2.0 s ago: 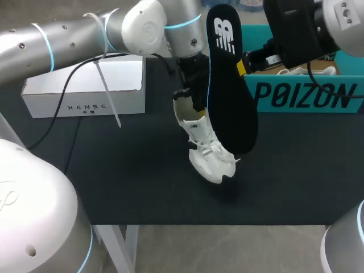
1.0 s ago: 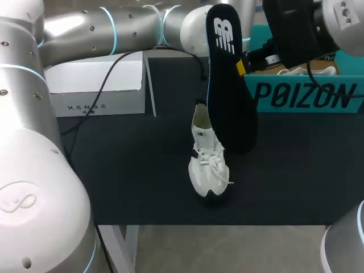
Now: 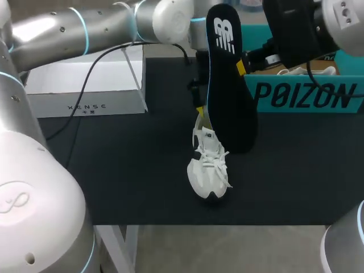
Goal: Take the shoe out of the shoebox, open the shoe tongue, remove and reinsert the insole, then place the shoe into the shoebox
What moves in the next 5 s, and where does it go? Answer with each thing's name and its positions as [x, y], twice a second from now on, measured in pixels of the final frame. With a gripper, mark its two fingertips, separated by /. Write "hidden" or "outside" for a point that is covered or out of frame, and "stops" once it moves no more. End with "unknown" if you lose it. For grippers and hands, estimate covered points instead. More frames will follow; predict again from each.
black and blue insole: [230, 81] [230, 81] [230, 81] [230, 81] [230, 81] [230, 81] [230, 81] [230, 81] [254, 98] [265, 105] [249, 98]
robot's left gripper: [231, 110]/[205, 116] [197, 98]/[172, 110] [186, 91]/[167, 114] [199, 77]/[195, 106] [216, 67]/[219, 96] [218, 68]/[219, 97] [217, 64]/[214, 92] [217, 63]/[214, 92] [217, 63]/[214, 92] [219, 65]/[215, 93] [215, 70]/[211, 95]
robot's right gripper: [239, 71]/[239, 71] [239, 71]/[239, 71] [239, 71]/[239, 71] [239, 71]/[239, 71] [239, 71]/[239, 71] [239, 71]/[239, 71] [239, 71]/[239, 71] [239, 71]/[239, 71] [261, 79]/[262, 79] [283, 96]/[283, 96] [259, 85]/[259, 85]

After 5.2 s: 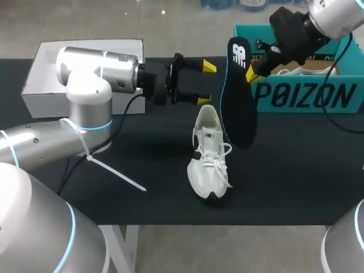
black and blue insole: [239, 94] [230, 94] [221, 96] [213, 93] [212, 95] [210, 95] [209, 94] [210, 92] [209, 89] [208, 83] [205, 66]
robot's left gripper: [215, 72]/[211, 97] [212, 71]/[208, 96] [211, 72]/[207, 96] [212, 79]/[210, 92] [211, 84]/[211, 86] [209, 85]/[209, 86] [207, 84]/[207, 85] [209, 83]/[208, 84] [208, 82]/[208, 83] [206, 75]/[206, 76] [209, 69]/[208, 70]
robot's right gripper: [248, 80]/[248, 80] [238, 79]/[238, 79] [228, 81]/[228, 81] [219, 77]/[219, 77] [219, 80]/[219, 80] [219, 76]/[229, 80] [222, 69]/[250, 70] [233, 64]/[266, 59] stops

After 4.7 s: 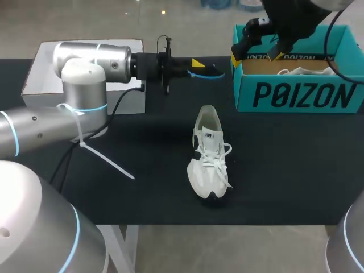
black and blue insole: [206, 72] [205, 62] [203, 54] [200, 55] [200, 55] [202, 60] [203, 66] [204, 71] stops
robot's left gripper: [205, 69]/[204, 71] [208, 67]/[208, 68] [203, 65]/[203, 66] [202, 66]/[202, 66] [201, 64]/[201, 63] [200, 65]/[200, 65] [205, 72]/[205, 71] stops
robot's right gripper: [234, 64]/[267, 59] [234, 64]/[267, 59] [234, 64]/[267, 59] [234, 64]/[267, 59] [234, 64]/[267, 59] [234, 64]/[267, 59] [234, 64]/[267, 59] [221, 70]/[256, 63] [206, 68]/[242, 60] stops

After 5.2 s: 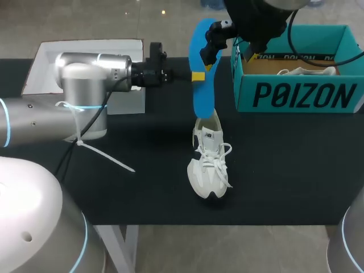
black and blue insole: [205, 67] [206, 66] [210, 67] [214, 68] [215, 79] [214, 91] [212, 100] [210, 110] [206, 113] [198, 92] [198, 93]
robot's left gripper: [204, 77]/[204, 77] [205, 79]/[205, 79] [206, 79]/[206, 80] [209, 78]/[209, 79] [212, 89]/[211, 90] [209, 92]/[209, 94] [209, 92]/[208, 93] [211, 102]/[210, 104] [206, 101]/[206, 102] [197, 81]/[197, 82] [197, 81]/[197, 82]

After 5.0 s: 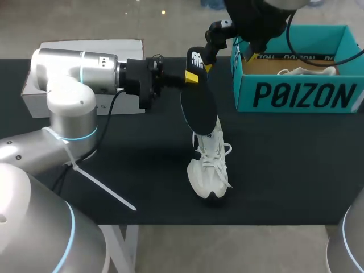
robot's right gripper: [206, 68]/[242, 60] [213, 63]/[248, 61] [232, 84]/[258, 92] [232, 87]/[245, 100] [228, 88]/[234, 100] [217, 81]/[223, 92] [205, 84]/[211, 95] [201, 89]/[206, 99] [200, 91]/[201, 94] [201, 87]/[204, 95] [203, 90]/[203, 91]

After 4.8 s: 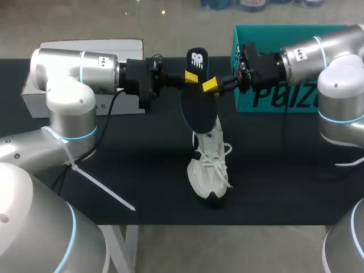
robot's left gripper: [197, 81]/[197, 82] [197, 81]/[197, 82] [195, 75]/[190, 92] [167, 77]/[167, 109] [168, 78]/[167, 109] [168, 78]/[167, 109] [168, 78]/[167, 110] [163, 80]/[152, 113] [147, 98]/[134, 131] [124, 115]/[113, 147] [122, 110]/[109, 140]

